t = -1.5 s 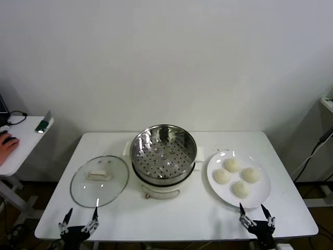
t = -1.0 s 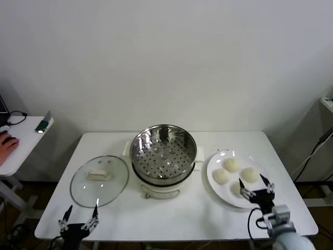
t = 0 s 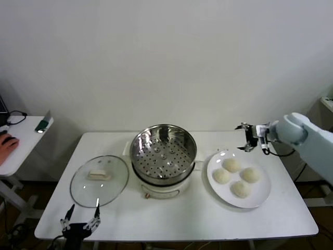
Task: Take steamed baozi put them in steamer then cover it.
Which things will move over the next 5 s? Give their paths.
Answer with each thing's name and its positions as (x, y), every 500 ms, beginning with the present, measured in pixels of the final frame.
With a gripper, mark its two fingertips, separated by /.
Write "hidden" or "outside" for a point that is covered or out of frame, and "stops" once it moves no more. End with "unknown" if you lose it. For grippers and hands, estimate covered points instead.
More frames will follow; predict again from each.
white baozi: (232, 165) (232, 165) (232, 165) (232, 165) (232, 165) (233, 151) (204, 129) (179, 128) (170, 137) (168, 141) (166, 143)
robot's left gripper: (74, 204)/(98, 203) (72, 202)/(96, 201) (73, 204)/(97, 204) (73, 204)/(98, 204) (74, 204)/(98, 204) (74, 204)/(99, 204) (76, 203)/(100, 204) (78, 202)/(102, 202) (79, 203)/(103, 203) (81, 203)/(105, 204) (82, 204)/(106, 204)
robot's right gripper: (238, 132)/(241, 150) (236, 147)/(242, 164) (235, 156)/(240, 172) (233, 157)/(237, 172) (233, 157)/(236, 171) (227, 137)/(233, 150) (192, 116)/(205, 128) (165, 127)/(181, 133) (164, 136)/(180, 139) (162, 140)/(177, 143) (157, 140)/(173, 144)

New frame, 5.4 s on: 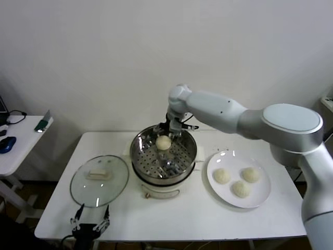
white baozi: (222, 176) (222, 176) (222, 176) (222, 176) (222, 176) (222, 176) (223, 173) (225, 168) (208, 137) (173, 128) (153, 142)
robot's right gripper: (158, 132)/(176, 137) (195, 116)/(209, 131) (226, 144)/(234, 162) (231, 161)/(236, 179) (227, 165)/(231, 183) (224, 167)/(227, 184) (222, 169)/(225, 183) (225, 159)/(229, 172) (212, 123)/(216, 136) (167, 123)/(170, 137) (152, 139)/(154, 153)

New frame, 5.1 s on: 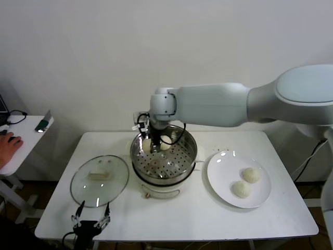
white baozi: (150, 145) (148, 153) stops
white baozi: (241, 189) (241, 189) (241, 189) (241, 189) (241, 189) (241, 189) (241, 189) (241, 189) (241, 187) (238, 172) (220, 139)
robot's right gripper: (152, 141)/(154, 155) (150, 147)/(152, 160) (150, 144)/(153, 161) (162, 133)/(166, 151) (221, 137)/(228, 155) (251, 166)/(259, 186) (248, 176)/(254, 195) (242, 179)/(248, 198) (241, 180)/(245, 196) (237, 166)/(244, 182) (205, 123)/(217, 137)

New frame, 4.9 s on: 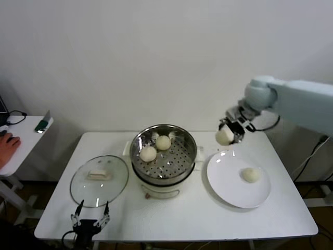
white baozi: (225, 136) (200, 150) (175, 163) (163, 170) stops
white baozi: (251, 175) (251, 175) (251, 175) (251, 175) (251, 175) (251, 175) (251, 175) (251, 175) (251, 175) (251, 175) (249, 166)
robot's left gripper: (83, 199)/(107, 200) (80, 201)/(104, 201) (78, 202)/(102, 202) (79, 203)/(103, 203) (78, 203)/(103, 203) (80, 201)/(104, 202) (81, 200)/(105, 200) (77, 201)/(101, 201) stops
robot's right gripper: (216, 127)/(227, 142) (170, 137)/(188, 147) (158, 163)/(176, 167) (156, 169)/(173, 173) (152, 164)/(172, 169) (177, 132)/(195, 144) (233, 129)/(243, 146) (252, 150)/(260, 167) (252, 163)/(260, 179) (251, 166)/(257, 183) (250, 167)/(255, 182)

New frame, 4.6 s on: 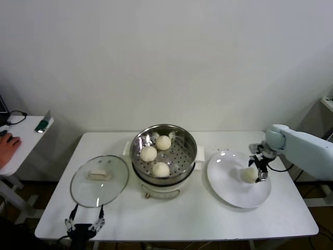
white baozi: (251, 175) (248, 164) (246, 153) (215, 136) (190, 138) (181, 149) (180, 155) stops
robot's left gripper: (77, 203)/(102, 203) (77, 203)/(101, 203) (79, 202)/(103, 202) (81, 200)/(105, 200) (79, 200)/(103, 200) (76, 201)/(101, 201) (76, 201)/(101, 201) (76, 201)/(100, 200) (74, 196)/(99, 195) (74, 185)/(99, 185) (72, 176)/(97, 178)
robot's right gripper: (251, 167)/(257, 183) (250, 167)/(255, 181) (247, 150)/(252, 165) (213, 121)/(218, 137) (186, 132)/(192, 148) (180, 143)/(186, 158) (180, 147)/(186, 162) (176, 139)/(181, 157) (171, 102)/(167, 121) (205, 94)/(191, 107) (247, 122)/(229, 129)

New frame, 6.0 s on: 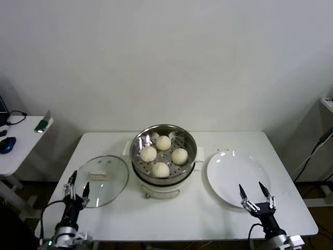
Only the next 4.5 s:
glass lid with white handle: (99, 181) (99, 181) (99, 181) (99, 181) (97, 180) (93, 177) (89, 174) (98, 165) (111, 153) (150, 148)
robot's left gripper: (76, 170)/(89, 181) (87, 173)/(93, 185) (94, 167)/(97, 178) (94, 161)/(96, 172) (96, 165)/(96, 170) (96, 168)/(97, 169) (89, 161)/(89, 162) (76, 144)/(77, 145) (99, 135)/(100, 137) (139, 130)/(140, 131)
robot's right gripper: (259, 183)/(239, 185) (261, 191)/(240, 192) (264, 194)/(244, 195) (266, 196)/(245, 197) (264, 197)/(243, 197) (264, 197)/(243, 197) (263, 197)/(242, 198) (261, 196)/(240, 198) (264, 190)/(243, 192) (266, 190)/(244, 191)

